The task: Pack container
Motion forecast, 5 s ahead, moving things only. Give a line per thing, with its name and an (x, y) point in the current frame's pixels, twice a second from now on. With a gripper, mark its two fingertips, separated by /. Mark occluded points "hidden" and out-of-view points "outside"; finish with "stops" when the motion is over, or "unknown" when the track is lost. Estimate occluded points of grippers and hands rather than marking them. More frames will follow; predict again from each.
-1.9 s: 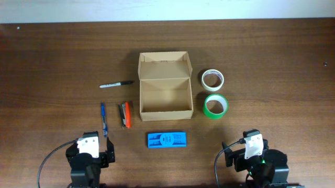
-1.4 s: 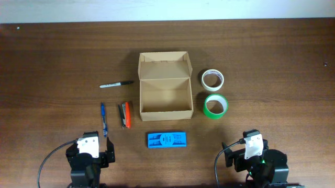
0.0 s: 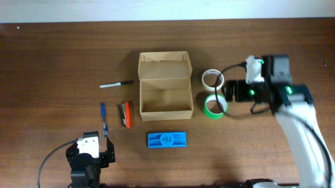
white tape roll: (213, 80) (213, 80) (213, 80) (212, 80) (207, 83) (187, 86) (168, 90) (161, 93) (157, 95) (154, 98) (157, 100)
robot's right gripper: (223, 88)/(247, 88) (218, 79)/(241, 82) (219, 76)/(240, 81) (217, 84)/(229, 87) (220, 85)/(220, 85) (227, 60)/(227, 60) (172, 80)/(172, 80) (164, 85)/(164, 85) (161, 88)/(161, 88) (159, 90)/(161, 89) (159, 91)/(161, 88)

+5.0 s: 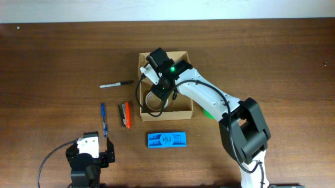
green tape roll: (215, 106) (215, 106) (215, 106) (215, 106) (212, 102) (208, 80) (191, 78) (179, 83) (176, 91) (176, 96) (176, 96)
robot's right gripper: (159, 91)/(161, 88) (182, 85)/(207, 68) (222, 102)/(248, 100) (214, 106)/(238, 109) (224, 110)/(225, 110) (219, 62)/(219, 62) (195, 65)/(195, 65) (184, 71)/(184, 71) (180, 84)/(180, 83) (180, 87)/(180, 87) (179, 86)/(179, 86)

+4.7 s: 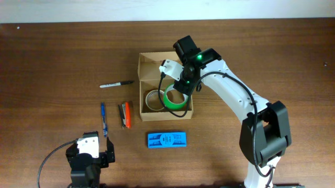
blue whiteboard eraser: (167, 140) (167, 140) (167, 140) (167, 140) (167, 140) (167, 140) (167, 140) (167, 140) (155, 129) (144, 118) (142, 93)
robot's right gripper: (179, 86)/(179, 86) (179, 89)/(179, 88) (174, 92)/(181, 78) (176, 94)/(187, 73) (182, 153)/(188, 126) (178, 153)/(185, 129) (169, 155)/(174, 131) (168, 154)/(172, 131) (169, 147)/(171, 137) (157, 137)/(160, 127) (135, 99)/(142, 90)

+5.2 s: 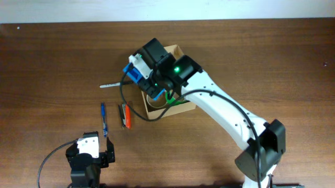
blue whiteboard eraser: (144, 81) (147, 87) (153, 87) (158, 92) (157, 95) stops
robot's left gripper: (79, 143)/(107, 140) (79, 143)/(107, 140) (79, 143)/(107, 140) (79, 143)/(107, 140) (79, 143)/(107, 140) (79, 143)/(107, 140) (79, 143)/(107, 140) (79, 143)/(107, 140) (79, 143)/(107, 140) (79, 143)/(107, 140) (80, 132)/(109, 131)
robot's right gripper: (142, 87)/(150, 79) (146, 92)/(154, 85) (152, 91)/(160, 85) (156, 96)/(165, 90) (153, 99)/(168, 87) (150, 97)/(169, 81) (168, 93)/(191, 73) (217, 113)/(248, 100) (216, 127)/(243, 114) stops

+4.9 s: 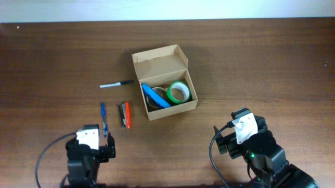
orange and black stapler: (125, 115) (125, 115) (125, 115) (125, 115) (125, 115) (124, 113) (128, 97) (139, 83) (148, 76) hidden hidden
robot's left gripper: (81, 138)/(109, 136) (96, 98)/(123, 101) (109, 109)/(133, 110) (111, 119)/(134, 114) (117, 120)/(132, 116) (122, 119)/(127, 117) (119, 100)/(125, 99) (145, 83)/(151, 86) (146, 75)/(150, 80) (161, 75)/(164, 82) (162, 77)/(165, 84)

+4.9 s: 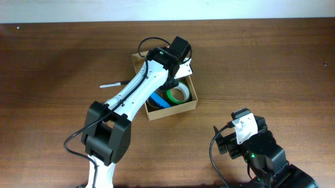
blue pen: hidden hidden hidden (104, 120) (104, 120) (104, 120) (104, 119) (104, 119) (102, 114) (118, 98) (152, 79)
robot's left gripper: (162, 77)/(165, 84) (161, 74)/(166, 87) (160, 72)/(167, 85) (78, 84)/(108, 76) (88, 135)/(108, 115) (91, 134)/(111, 124) (93, 130)/(110, 123) (100, 124)/(107, 121) (103, 122)/(104, 121) (103, 103)/(104, 103) (151, 78)/(152, 78)

